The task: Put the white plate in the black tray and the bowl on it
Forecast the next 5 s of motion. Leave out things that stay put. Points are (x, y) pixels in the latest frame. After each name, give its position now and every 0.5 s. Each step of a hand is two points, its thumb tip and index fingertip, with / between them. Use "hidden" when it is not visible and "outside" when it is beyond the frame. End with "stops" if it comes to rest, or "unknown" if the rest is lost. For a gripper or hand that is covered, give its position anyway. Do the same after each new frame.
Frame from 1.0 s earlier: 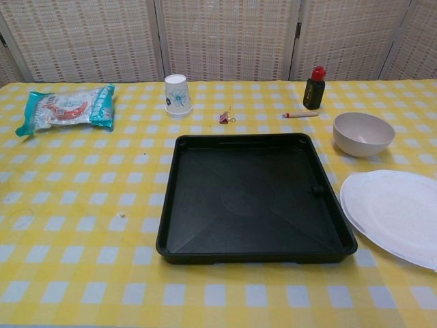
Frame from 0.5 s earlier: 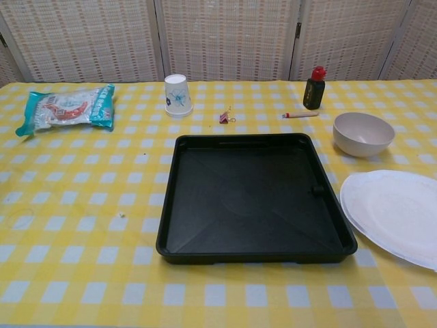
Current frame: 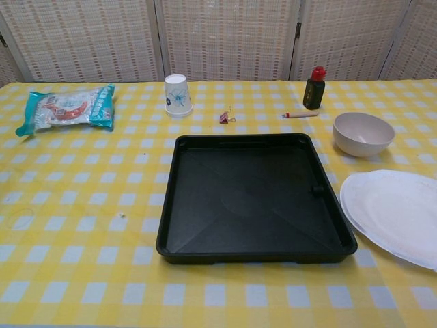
white paper plate: (416, 219) (416, 219) (410, 215) (404, 208) (413, 188) (386, 141) (290, 137) (242, 154) (242, 169) (244, 180) (244, 185)
right robot hand: outside outside outside (436, 253)/(436, 240) outside outside (300, 105)/(296, 100) (281, 133)/(277, 129) (292, 170)/(269, 142) (318, 182)/(283, 129) (371, 154)/(344, 95)

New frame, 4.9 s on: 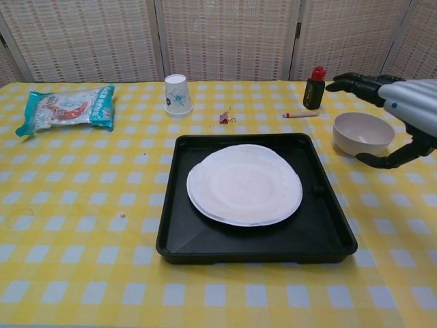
beige bowl: (363, 135) (363, 135) (363, 135) (362, 133) (357, 120) (327, 113) (271, 142) (250, 159) (253, 166) (250, 170) (251, 171)
right robot hand: (357, 156)/(327, 88) (424, 144)/(411, 120) (393, 152)/(385, 136) (376, 150)/(373, 138) (367, 142)/(367, 133) (340, 138)/(340, 129) (287, 167)/(285, 157) (267, 183)/(265, 174) (271, 190)/(269, 181) (277, 195)/(258, 175) (321, 167)/(285, 114)

